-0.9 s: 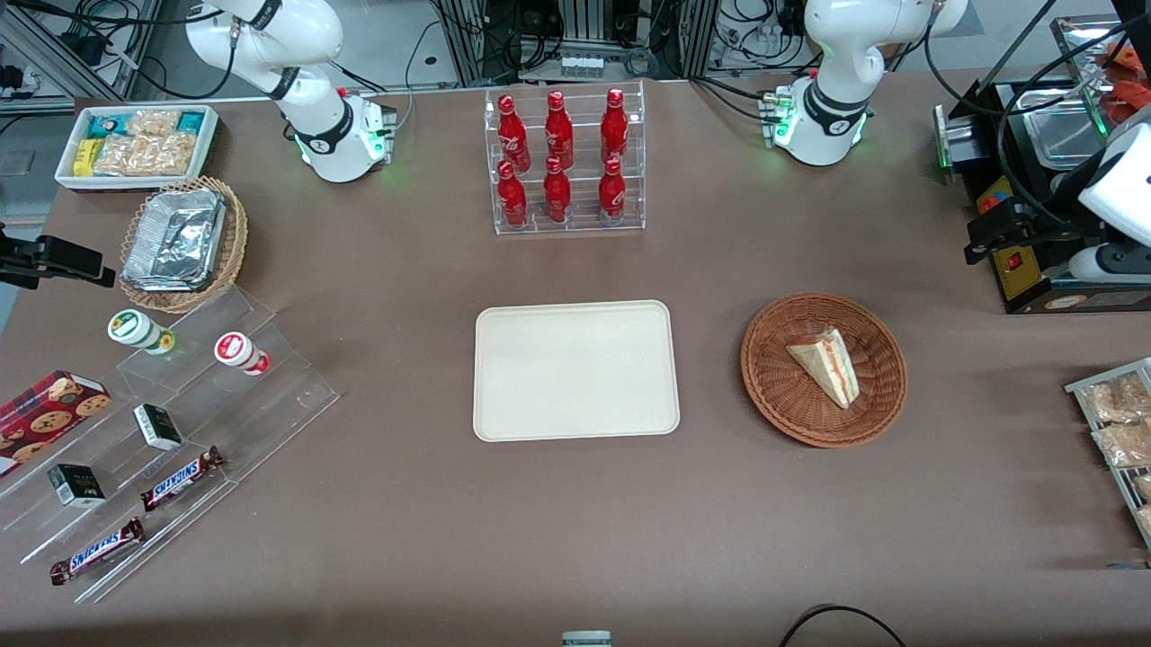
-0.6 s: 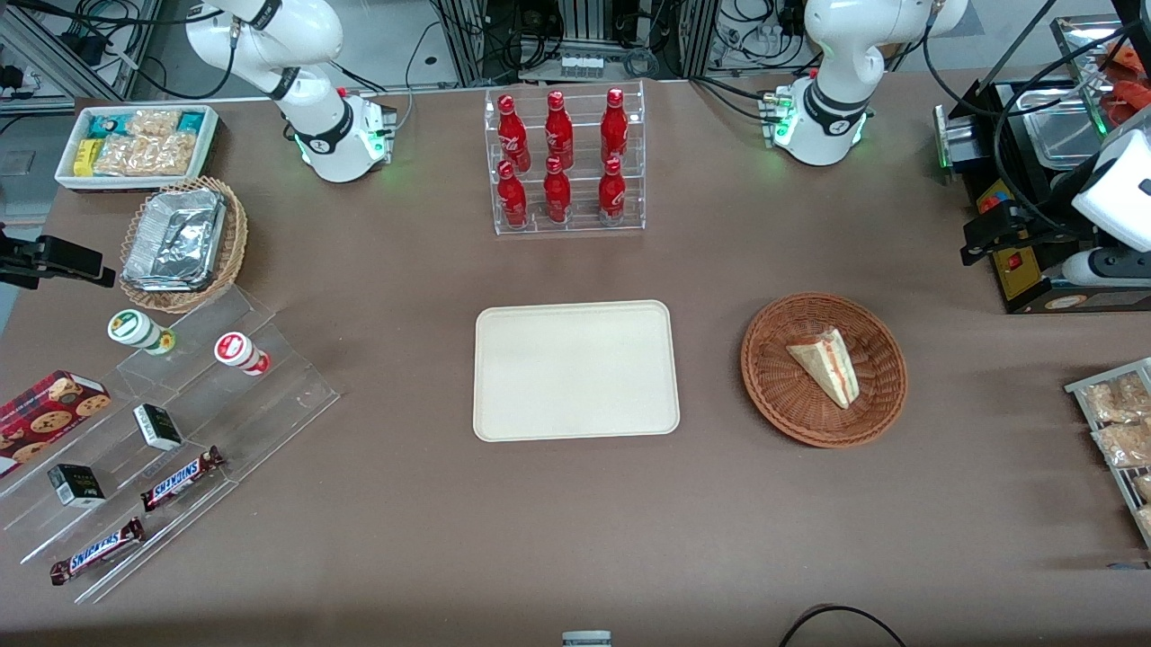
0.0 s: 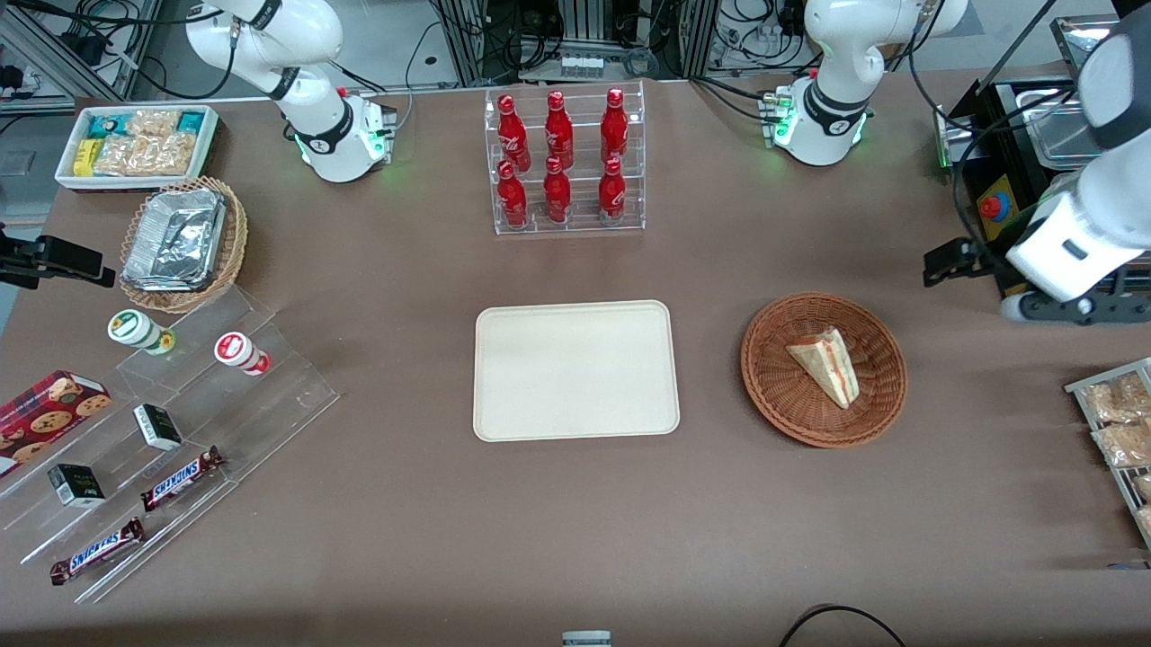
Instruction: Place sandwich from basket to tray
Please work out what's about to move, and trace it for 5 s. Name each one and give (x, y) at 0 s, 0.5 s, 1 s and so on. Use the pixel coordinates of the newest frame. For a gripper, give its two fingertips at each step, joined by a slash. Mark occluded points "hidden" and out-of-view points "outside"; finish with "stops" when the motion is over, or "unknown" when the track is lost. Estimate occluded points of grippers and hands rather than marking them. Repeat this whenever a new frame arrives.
triangular wrapped sandwich: (825, 367) (825, 367) (825, 367) (825, 367) (825, 367) (825, 367) (829, 368) (837, 370) (811, 375) (712, 377) (653, 376)
gripper: (928, 281)/(996, 283) (892, 311)/(953, 311) (843, 332)/(897, 326) (814, 345)/(860, 326) (817, 357)/(849, 325) (809, 362)/(839, 330) (814, 358)/(833, 339) (840, 353)/(847, 346) (804, 354)/(811, 349) (705, 352)/(714, 350) (625, 349)/(633, 346)

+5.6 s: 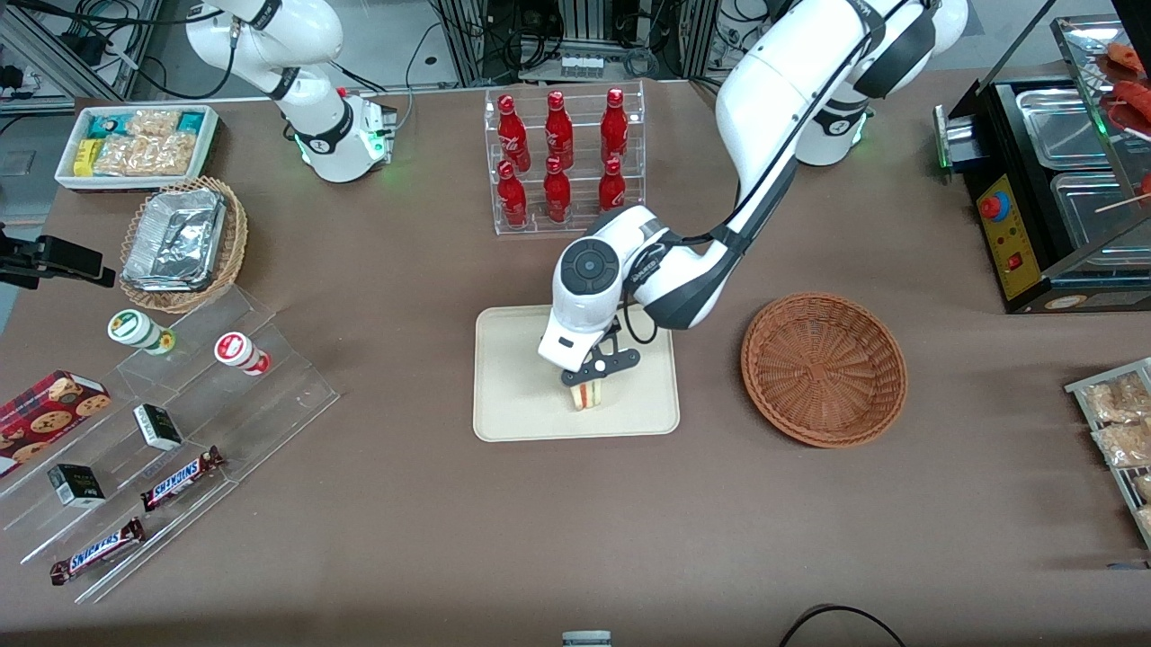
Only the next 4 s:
gripper: (575, 350)/(583, 348) (571, 354)/(579, 351) (563, 359)/(585, 351) (544, 365)/(592, 348) (576, 367)/(628, 350) (685, 377)/(743, 362) (820, 359)/(884, 354) (895, 308)/(965, 308) (940, 269)/(1015, 268)

